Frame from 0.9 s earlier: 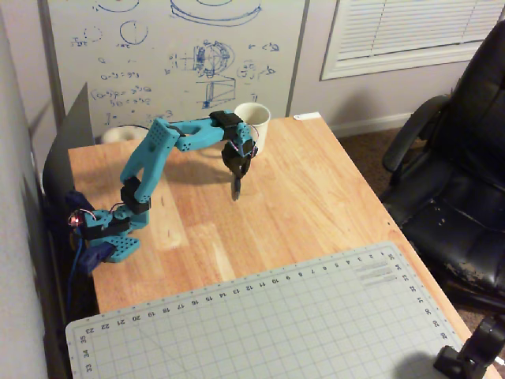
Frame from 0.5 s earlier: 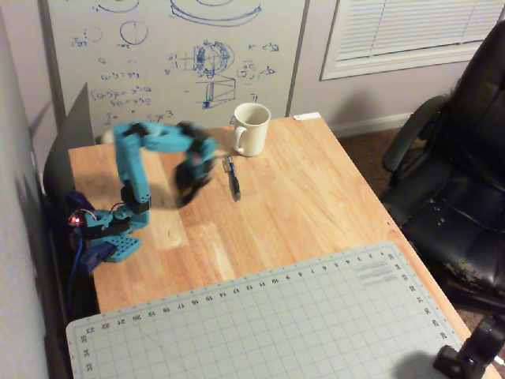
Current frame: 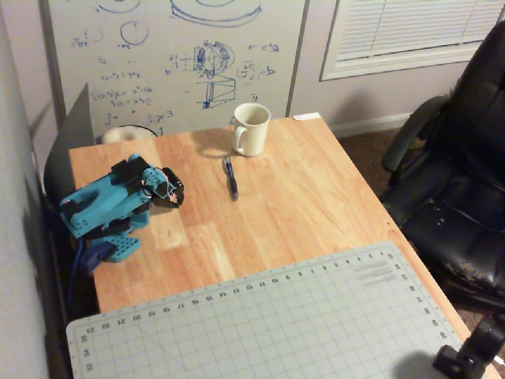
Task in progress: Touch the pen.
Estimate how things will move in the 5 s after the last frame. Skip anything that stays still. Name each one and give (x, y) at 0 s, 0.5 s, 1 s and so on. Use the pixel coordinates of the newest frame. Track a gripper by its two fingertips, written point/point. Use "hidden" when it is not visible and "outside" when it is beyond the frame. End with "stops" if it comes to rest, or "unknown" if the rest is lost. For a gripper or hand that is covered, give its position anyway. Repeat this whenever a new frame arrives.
robot gripper: (177, 207)/(179, 205) (175, 208)/(178, 205) (195, 190)/(199, 188) (215, 173)/(219, 170) (224, 179)/(227, 176) (232, 186)/(235, 183) (237, 188)/(239, 186) (237, 185)/(240, 182) stops

